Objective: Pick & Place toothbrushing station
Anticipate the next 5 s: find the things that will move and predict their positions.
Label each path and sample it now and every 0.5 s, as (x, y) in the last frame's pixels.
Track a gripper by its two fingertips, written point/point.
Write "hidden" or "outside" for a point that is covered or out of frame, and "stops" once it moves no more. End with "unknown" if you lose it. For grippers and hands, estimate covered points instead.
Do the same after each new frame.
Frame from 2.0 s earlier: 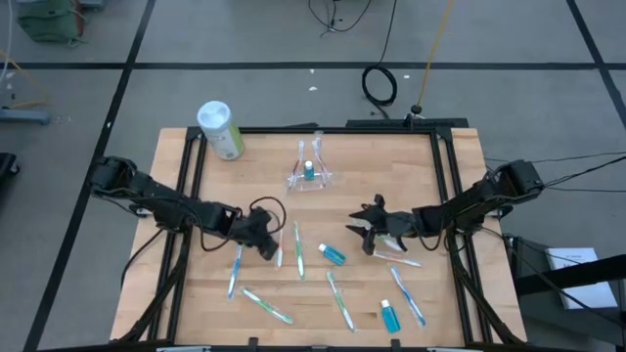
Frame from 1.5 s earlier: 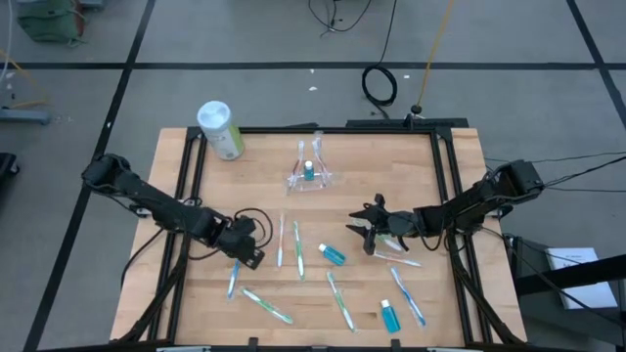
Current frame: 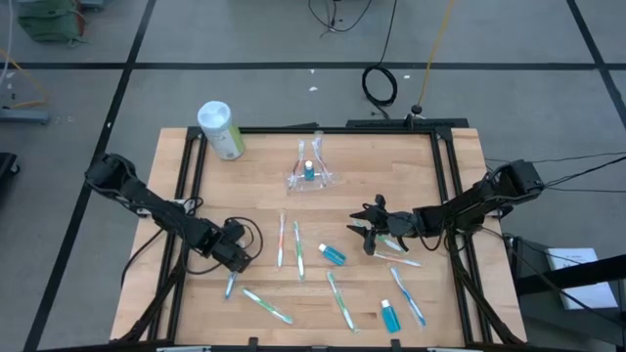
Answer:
blue toothbrush: (234, 273) (236, 272) (238, 271) (245, 265) (269, 227) (283, 172) (288, 170) (294, 167) (298, 164) stops
green toothbrush: (379, 236) (379, 236) (379, 236) (379, 236) (379, 236) (380, 236) (380, 236) (381, 237) (381, 237) (379, 235) (361, 219)
robot's left gripper: (235, 251)/(238, 253) (247, 247)/(250, 250) (249, 250)/(256, 258) (251, 250)/(254, 253) (284, 216)/(284, 216) (291, 151)/(292, 151) (300, 152)/(301, 153) (295, 162)/(299, 165) (287, 155)/(294, 161) (287, 160)/(294, 167) (282, 161)/(289, 170)
robot's right gripper: (346, 225)/(349, 216) (346, 224)/(349, 215) (346, 224)/(349, 215) (346, 224)/(349, 215) (346, 222)/(348, 213) (346, 220)/(349, 211) (346, 222)/(348, 213) (346, 225)/(348, 216) (359, 232)/(362, 222) (364, 235)/(366, 226) (355, 229)/(355, 229)

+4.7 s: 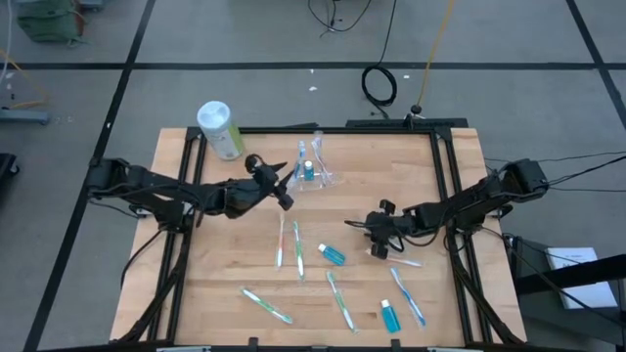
green toothbrush: (379, 235) (349, 209) (335, 190) (330, 176) (326, 161) (324, 162) stops
orange toothbrush: (281, 241) (281, 241) (281, 241) (281, 241) (281, 241) (281, 241) (281, 241) (281, 241) (282, 241) (284, 216) (286, 185)
robot's left gripper: (288, 163)/(295, 170) (279, 164)/(285, 172) (280, 168)/(286, 177) (280, 169)/(286, 178) (280, 174)/(286, 182) (279, 175)/(285, 183) (281, 194)/(286, 202) (276, 219)/(281, 224) (278, 228)/(285, 232) (279, 230)/(280, 231) (278, 188)/(279, 188)
robot's right gripper: (366, 236)/(367, 229) (338, 215)/(338, 214) (333, 165)/(333, 165) (319, 140)/(319, 139) (322, 145)/(322, 145) (327, 159)/(327, 159) (324, 163)/(328, 160) (323, 178)/(330, 170) (327, 204)/(333, 194) stops

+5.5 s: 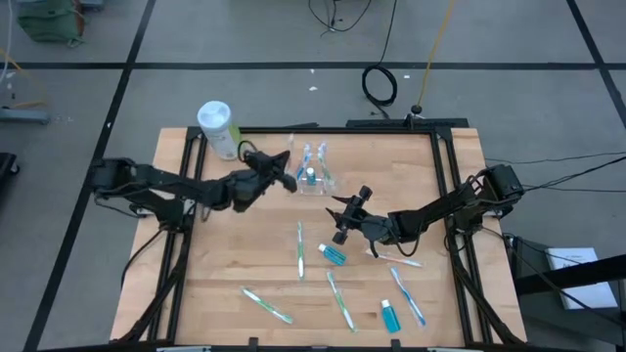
orange toothbrush: (289, 154) (296, 164) (298, 169) stops
orange toothbrush: (393, 258) (393, 258) (393, 258) (393, 258) (393, 258) (394, 256) (391, 251) (361, 228) (326, 201) (320, 161) (324, 162)
robot's left gripper: (289, 152)/(289, 152) (296, 159)/(297, 160) (292, 166)/(295, 167) (291, 167)/(298, 172) (287, 166)/(294, 172) (288, 168)/(295, 174) (286, 173)/(292, 180) (268, 164)/(275, 172) (273, 172)/(279, 180) (275, 179)/(281, 187) (276, 181)/(281, 189)
robot's right gripper: (326, 206)/(332, 197) (328, 207)/(334, 198) (329, 221)/(333, 211) (343, 238)/(345, 228) (382, 264)/(384, 254) (383, 259)/(384, 250) (379, 251)/(380, 248) (355, 232)/(355, 232) (326, 205)/(327, 204) (318, 164)/(318, 163) (326, 160)/(327, 159)

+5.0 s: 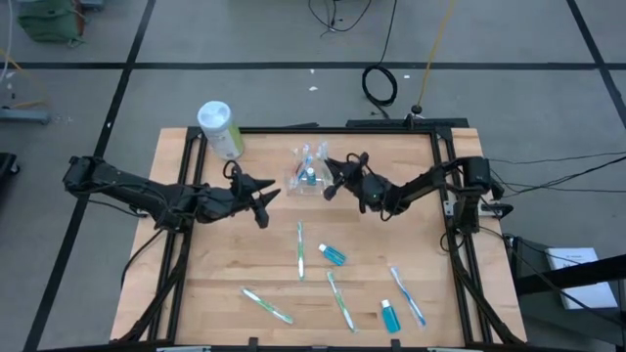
orange toothbrush: (324, 162) (331, 168) stops
green toothbrush: (300, 250) (300, 250) (300, 250) (300, 250) (300, 250) (300, 250) (302, 249) (302, 246) (302, 246) (303, 243) (303, 232)
robot's left gripper: (276, 181)/(281, 189) (275, 182)/(280, 190) (275, 182)/(280, 190) (278, 188)/(282, 196) (287, 217)/(291, 223) (298, 239)/(303, 242) (299, 237)/(301, 239) (303, 233)/(303, 233) (295, 224)/(301, 231) (299, 226)/(307, 235) (303, 222)/(303, 223)
robot's right gripper: (326, 160)/(327, 159) (333, 166)/(334, 166) (334, 169)/(337, 167) (332, 173)/(341, 167) (325, 227)/(328, 216) (326, 239)/(328, 228) stops

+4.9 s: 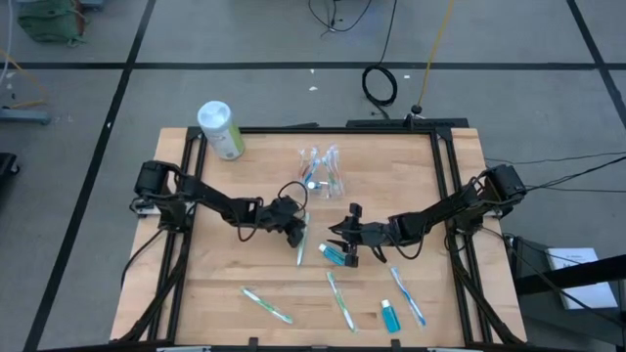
green toothbrush: (303, 239) (301, 206) (298, 173) (299, 163) (301, 169) stops
blue toothbrush: (408, 295) (408, 295) (408, 295) (408, 295) (408, 295) (408, 295) (408, 295) (408, 295) (407, 290) (392, 256) (357, 193)
robot's left gripper: (302, 222)/(304, 225) (306, 217)/(306, 217) (292, 161)/(292, 161) (298, 157)/(298, 157) (298, 170)/(299, 171) (288, 170)/(295, 178) (282, 174)/(288, 182) stops
robot's right gripper: (327, 239)/(328, 229) (327, 239)/(328, 229) (327, 239)/(328, 228) (327, 238)/(328, 228) (326, 238)/(327, 228) (339, 242)/(340, 232) (377, 285)/(378, 277) (400, 287)/(406, 280) (397, 286)/(401, 281) (383, 260)/(384, 259) (348, 184)/(348, 183)

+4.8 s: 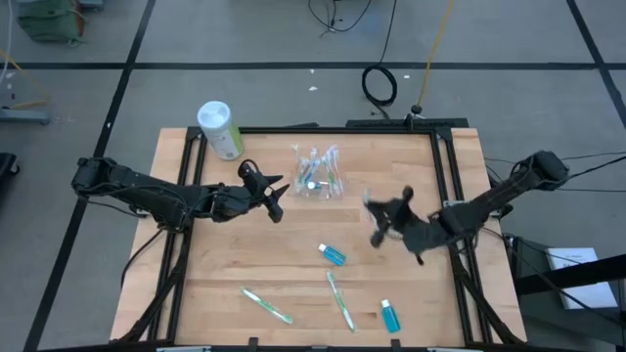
blue toothbrush: (371, 211) (336, 166) (333, 168) stops
green toothbrush: (267, 306) (267, 306) (267, 306) (267, 306) (267, 306) (267, 306) (267, 306) (268, 304) (269, 302) (280, 275) (303, 215)
robot's left gripper: (283, 176)/(290, 184) (284, 178)/(290, 186) (284, 178)/(290, 186) (287, 185)/(293, 193) (290, 192)/(295, 200) (295, 227)/(295, 237) (298, 260)/(296, 271) (287, 300)/(282, 310) (279, 308)/(276, 318) (294, 279)/(294, 280) (304, 206)/(304, 207)
robot's right gripper: (366, 202)/(366, 201) (336, 163)/(336, 162) (329, 170)/(330, 169) (331, 172)/(333, 169) (333, 185)/(339, 177) (334, 228)/(337, 218) (339, 249)/(339, 238) stops

